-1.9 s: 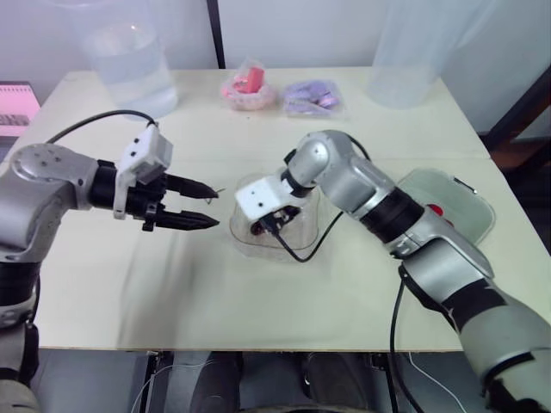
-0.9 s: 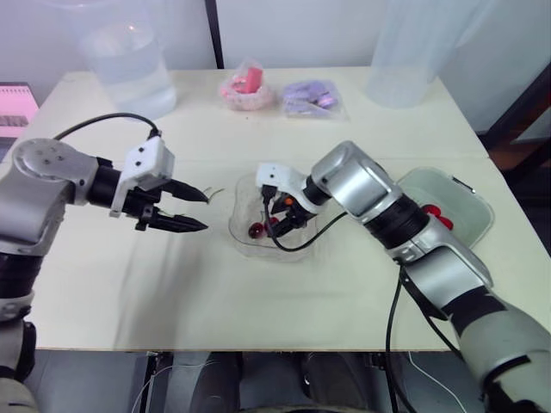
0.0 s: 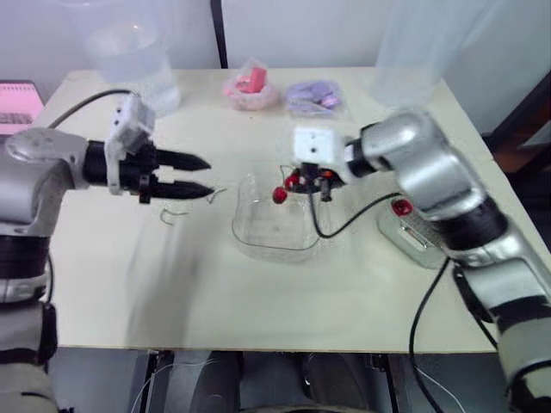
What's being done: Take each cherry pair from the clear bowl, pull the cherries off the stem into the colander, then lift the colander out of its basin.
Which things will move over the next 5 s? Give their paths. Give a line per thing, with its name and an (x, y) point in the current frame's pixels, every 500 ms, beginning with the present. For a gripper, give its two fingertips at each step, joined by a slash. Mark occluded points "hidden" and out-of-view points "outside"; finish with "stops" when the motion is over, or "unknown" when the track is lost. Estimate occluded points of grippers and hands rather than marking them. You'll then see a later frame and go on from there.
red cherry: (293, 182) (286, 164) (288, 162) (287, 163) (287, 161) (286, 162) (284, 162) (269, 156) (270, 151) (275, 151) (278, 156)
red cherry: (279, 195) (263, 176) (266, 174) (270, 177) (268, 174) (263, 173) (263, 168) (248, 159) (250, 154) (253, 155) (256, 150)
green forked cherry stem: (287, 174) (278, 149) (281, 147) (280, 149) (281, 147) (280, 146) (278, 143) (264, 136) (269, 132) (274, 131) (275, 130)
left gripper: (211, 166)/(215, 191) (268, 116)/(271, 129) (277, 122)/(279, 132) (277, 130)/(278, 133) (281, 129)/(283, 135) (280, 131)/(282, 136) (279, 130)/(280, 133) (266, 123)/(267, 126) (269, 118)/(271, 120) (275, 117)/(276, 120) (281, 112)/(282, 114)
right gripper: (291, 175)/(288, 190) (283, 155)/(282, 174) (286, 153)/(282, 171) (285, 153)/(281, 172) (286, 152)/(281, 170) (284, 152)/(280, 171) (282, 150)/(278, 174) (298, 143)/(282, 165) (277, 145)/(256, 157) (272, 145)/(257, 154) (275, 151)/(262, 160)

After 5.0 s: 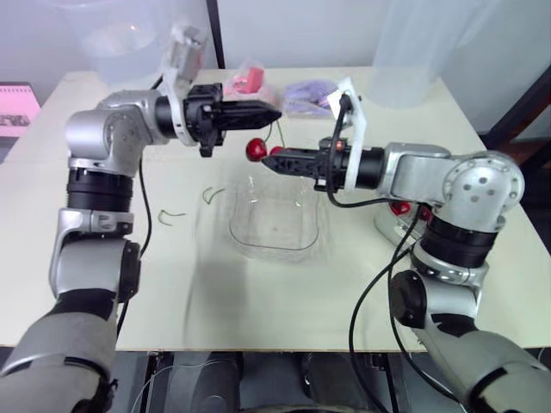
red cherry: (278, 156) (285, 180) (344, 193) (437, 199) (416, 220) hidden hidden hidden hidden hidden hidden
red cherry: (256, 150) (245, 126) (243, 125) (245, 140) (254, 134) (259, 135) (262, 139) (266, 142) (268, 155) (270, 168) (272, 181)
green forked cherry stem: (275, 130) (268, 107) (266, 109) (269, 127) (279, 119) (282, 117) (283, 118) (283, 118) (284, 131) (286, 144) (287, 157)
left gripper: (281, 112)/(282, 114) (277, 83)/(278, 86) (276, 84)/(277, 87) (278, 106)/(279, 108) (290, 94)/(290, 97) (291, 93)/(292, 95) (290, 93)/(291, 96) (289, 94)/(290, 96) (287, 86)/(288, 88) (284, 78)/(285, 80) (282, 70)/(282, 72)
right gripper: (275, 151)/(262, 160) (281, 176)/(270, 186) (339, 188)/(327, 198) (430, 192)/(416, 200) (327, 154)/(308, 165) (292, 143)/(275, 153) (275, 140)/(260, 147) (257, 136)/(245, 140) (260, 149)/(248, 155) (263, 162)/(251, 169) (266, 176)/(254, 183)

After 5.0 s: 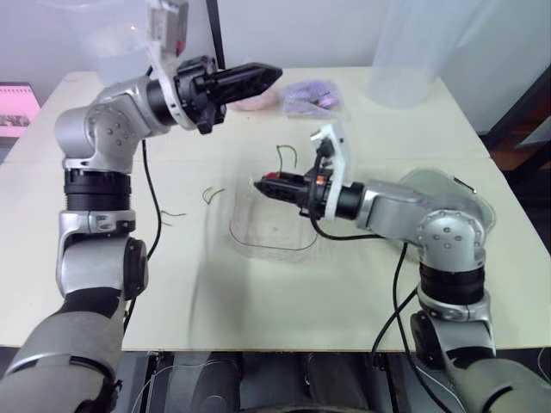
red cherry: (272, 181) (279, 171) (281, 165) (278, 165) (278, 164) (281, 165) (296, 198) (395, 188) hidden hidden hidden
green forked cherry stem: (287, 157) (294, 147) (296, 140) (294, 140) (294, 141) (291, 125) (279, 101) (265, 117) (242, 136) (212, 156) (202, 175)
left gripper: (282, 70)/(282, 72) (275, 78)/(279, 94) (284, 107)/(291, 132) (298, 126)/(303, 145) (308, 128)/(309, 131) (306, 105)/(307, 108) (294, 71)/(295, 74) (280, 95)/(282, 98) (255, 117)/(256, 120) (221, 138)/(223, 139) (192, 152)/(197, 155)
right gripper: (266, 176)/(254, 183) (273, 166)/(261, 173) (276, 160)/(262, 167) (273, 160)/(260, 167) (272, 159)/(259, 167) (276, 160)/(263, 168) (292, 194)/(280, 204) (391, 181)/(374, 193) (386, 169)/(369, 190) (313, 158)/(297, 192) (271, 153)/(256, 194)

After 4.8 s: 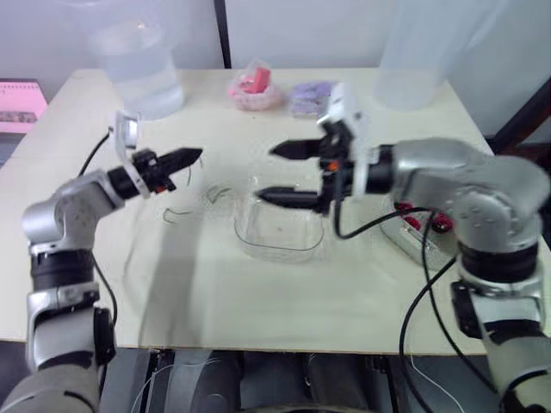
red cherry: (412, 225) (412, 225) (413, 225) (415, 225) (412, 223) (412, 223) (412, 223) (412, 223) (417, 215) (426, 198) (432, 194)
red cherry: hidden hidden hidden (452, 215) (448, 214) hidden hidden (433, 204) (437, 196) (446, 179) (452, 173)
green forked cherry stem: (195, 169) (213, 185) (228, 198) stops
pale green colander: (442, 220) (442, 220) (442, 221) (443, 222) (440, 221) (439, 220) (439, 220) (438, 219) (441, 209) (448, 191) (453, 185)
red cherry: (405, 207) (405, 207) (405, 208) (406, 209) (403, 209) (402, 209) (402, 209) (401, 208) (404, 198) (412, 181) (417, 176)
red cherry: (442, 223) hidden hidden (451, 229) (449, 228) hidden hidden hidden (447, 213) (453, 201) (460, 195)
red cherry: hidden hidden hidden (470, 228) hidden hidden hidden hidden hidden (474, 186) (477, 188)
left gripper: (201, 150)/(202, 151) (177, 155)/(188, 161) (153, 160)/(174, 169) (157, 162)/(179, 182) (245, 183)/(246, 229) (285, 195)/(277, 252) (285, 200)/(277, 256) (282, 198)/(275, 252) (279, 191)/(275, 241) (278, 186)/(275, 232) (277, 180)/(276, 226)
right gripper: (269, 151)/(254, 194) (276, 154)/(260, 194) (315, 152)/(295, 185) (447, 141)/(416, 158) (447, 177)/(423, 207) (427, 211)/(414, 235) (417, 230)/(410, 243) (420, 234)/(414, 243) (427, 227)/(423, 234) (436, 212)/(432, 219) (443, 209)/(439, 216)

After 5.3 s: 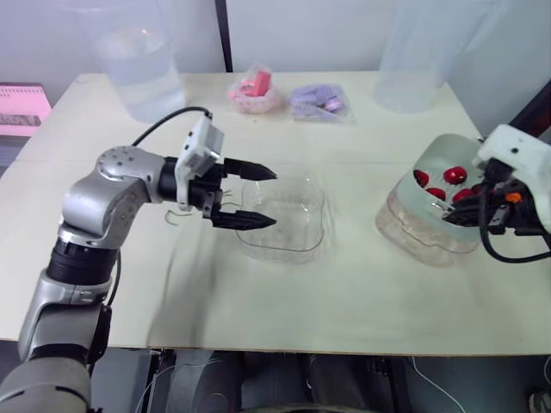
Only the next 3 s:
red cherry: (455, 176) (407, 169) (360, 162) (333, 158) (337, 159) stops
pale green colander: (455, 188) (408, 175) (361, 163) (334, 156) (337, 158) stops
red cherry: (419, 178) (375, 174) (330, 170) (305, 167) (308, 168) stops
red cherry: (463, 198) hidden hidden hidden (355, 175) stops
red cherry: (480, 191) (428, 179) (377, 167) (348, 161) (352, 162) stops
left gripper: (277, 176)/(276, 222) (255, 166)/(260, 208) (232, 156)/(243, 195) (207, 150)/(224, 184) (179, 149)/(202, 178) (166, 159)/(191, 184) (163, 176)/(187, 198)
right gripper: (446, 212)/(442, 219) (402, 198)/(399, 206) (359, 184)/(357, 193) (355, 166)/(348, 180) (411, 141)/(390, 168) (464, 152)/(439, 176) (516, 187)/(491, 199)

